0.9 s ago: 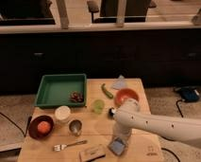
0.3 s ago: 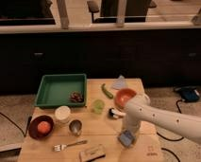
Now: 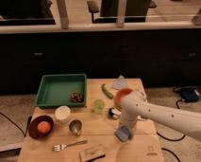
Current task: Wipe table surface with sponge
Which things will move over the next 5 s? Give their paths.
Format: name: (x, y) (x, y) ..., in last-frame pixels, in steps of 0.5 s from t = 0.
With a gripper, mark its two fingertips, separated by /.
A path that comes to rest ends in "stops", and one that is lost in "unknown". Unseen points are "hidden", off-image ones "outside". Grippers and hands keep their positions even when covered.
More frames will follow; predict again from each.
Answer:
blue sponge: (123, 134) (116, 137) (119, 145) (122, 138) (119, 137) (115, 139) stops
robot's right gripper: (124, 131)/(123, 130) (117, 134)/(116, 134) (122, 141)/(120, 141) (126, 135)/(124, 134) (119, 132)/(117, 132) (115, 137)/(114, 136) stops

